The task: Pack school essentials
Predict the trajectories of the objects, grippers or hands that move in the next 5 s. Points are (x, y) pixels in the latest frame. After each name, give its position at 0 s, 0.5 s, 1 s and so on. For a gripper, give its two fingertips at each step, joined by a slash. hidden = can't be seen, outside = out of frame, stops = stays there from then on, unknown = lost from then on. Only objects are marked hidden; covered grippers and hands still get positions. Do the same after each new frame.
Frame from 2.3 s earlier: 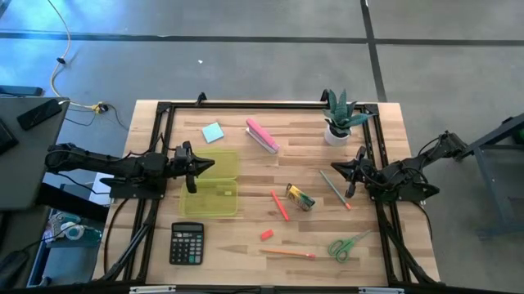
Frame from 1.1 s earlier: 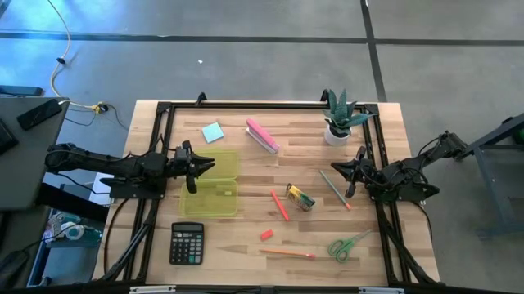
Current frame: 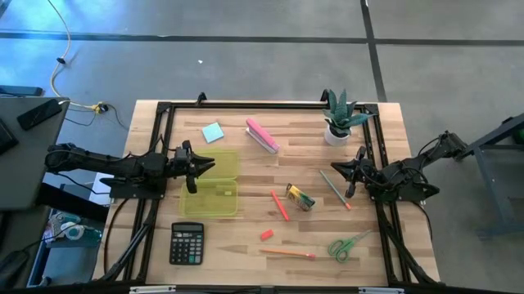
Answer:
robot's left gripper: (215, 161)/(215, 164) (212, 150)/(214, 153) (208, 127)/(210, 130) (208, 122)/(212, 126) (200, 117)/(213, 130) (203, 121)/(215, 134) (205, 122)/(216, 135) (207, 123)/(217, 136) (207, 125)/(217, 138) (208, 126)/(219, 138) (209, 128)/(219, 140)

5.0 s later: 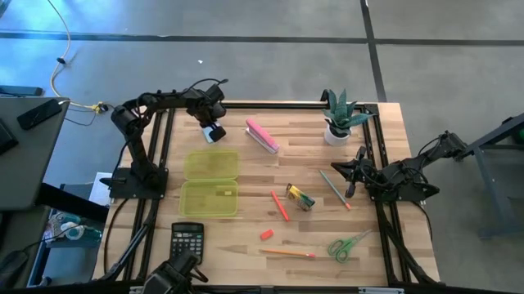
light blue sticky note pad: (213, 132) (215, 135) (216, 136) (217, 136) (217, 137) (216, 140) (217, 172) (218, 192) (218, 199) stops
robot's left gripper: (210, 128)/(219, 140) (211, 130)/(219, 143) (213, 131)/(220, 145) (213, 131)/(219, 145) (214, 131)/(220, 143) (212, 131)/(217, 144) (218, 163)/(219, 179) (216, 190)/(215, 207) stops

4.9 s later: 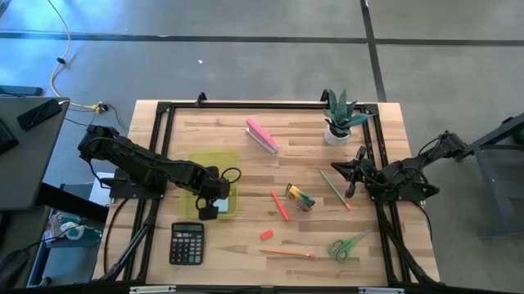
robot's left gripper: (219, 188)/(218, 209) (221, 182)/(221, 204) (230, 165)/(230, 188) (241, 171)/(240, 196) (243, 171)/(242, 196) (238, 167)/(238, 191) (234, 163)/(233, 187) (233, 157)/(234, 182) stops
robot's right gripper: (331, 164)/(331, 164) (331, 164)/(331, 164) (331, 164)/(331, 164) (331, 164)/(331, 164) (331, 164)/(331, 164) (332, 161)/(332, 161) (337, 156)/(337, 156) (338, 169)/(338, 169) (344, 194)/(345, 193) (344, 202)/(350, 197) (344, 206)/(350, 201)

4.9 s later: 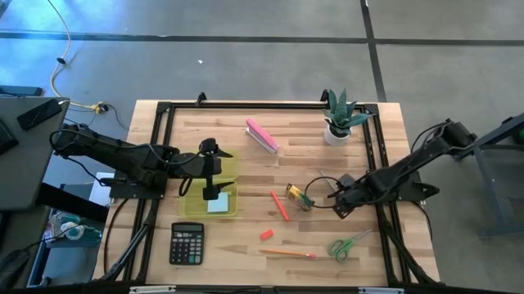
teal pencil with orange eraser cap: (335, 189) (335, 189) (335, 189) (335, 187) (336, 185) (329, 176) (317, 162) (298, 162) (277, 166) (261, 171) (258, 172)
robot's left gripper: (233, 157)/(234, 182) (233, 157)/(234, 182) (233, 157)/(234, 182) (233, 159)/(234, 184) (233, 159)/(234, 183) (233, 159)/(234, 183) (231, 159)/(232, 183) (234, 163)/(234, 188) (248, 156)/(248, 184) (260, 159)/(258, 187) (259, 166)/(259, 179)
robot's right gripper: (343, 206)/(349, 201) (344, 208)/(350, 203) (345, 208)/(349, 205) (347, 207)/(347, 206) (345, 201)/(345, 201) (341, 198)/(342, 197) (328, 182)/(329, 181) (292, 172)/(292, 172) (274, 169)/(274, 168) (262, 174)/(262, 174) (261, 175)/(261, 174)

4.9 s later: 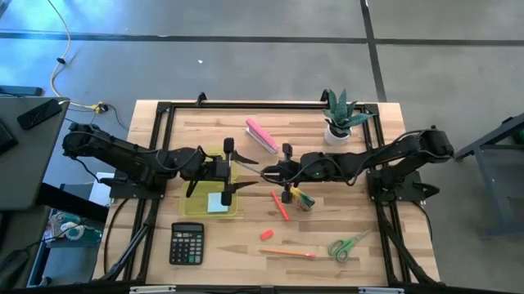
teal pencil with orange eraser cap: (258, 172) (258, 172) (253, 171) (235, 172) (212, 177) (202, 183) (202, 188) (204, 190) stops
robot's left gripper: (259, 165)/(259, 181) (259, 171)/(259, 173) (258, 171)/(258, 171) (249, 168)/(249, 169) (223, 181)/(223, 182) (204, 189)/(204, 190) (203, 191)/(203, 192) (203, 193)/(204, 194) (207, 191)/(208, 198) (213, 181)/(213, 188) (225, 170)/(226, 177)
robot's right gripper: (261, 175)/(261, 174) (261, 175)/(261, 174) (262, 175)/(263, 169) (268, 173)/(270, 161) (273, 167)/(276, 155) (273, 167)/(277, 155) (274, 167)/(277, 155) (274, 167)/(277, 155) (274, 165)/(277, 154) (275, 169)/(278, 157) (276, 172)/(279, 160)

